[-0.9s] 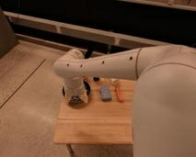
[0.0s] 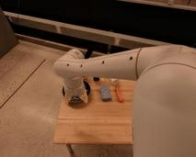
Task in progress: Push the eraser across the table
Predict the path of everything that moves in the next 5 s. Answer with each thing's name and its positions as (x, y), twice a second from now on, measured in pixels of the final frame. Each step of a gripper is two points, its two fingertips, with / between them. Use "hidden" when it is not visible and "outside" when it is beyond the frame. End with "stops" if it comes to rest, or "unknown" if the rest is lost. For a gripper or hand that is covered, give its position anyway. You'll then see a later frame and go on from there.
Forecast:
robot's right gripper: (68, 103)/(88, 101) (68, 103)/(88, 101) (68, 103)/(88, 101) (68, 96)/(87, 94) (65, 95)/(84, 92) (72, 89)/(90, 87) (91, 79)/(108, 81) (91, 79)/(108, 81) (96, 74)/(112, 80) (96, 74)/(111, 80) (97, 75)/(113, 77)

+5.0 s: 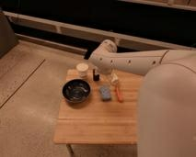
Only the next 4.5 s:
black eraser: (96, 75) (96, 75) hidden hidden hidden (96, 75) (95, 75) (95, 75) (94, 76) (99, 83)
robot's right gripper: (97, 75)/(113, 77) (94, 81)/(110, 76) (94, 87)/(106, 76) (98, 91)/(103, 76) (99, 90)/(102, 75) (103, 88)/(107, 75) (100, 83)/(101, 70) (97, 83)/(96, 70) (93, 84)/(92, 71) (96, 85)/(97, 72)

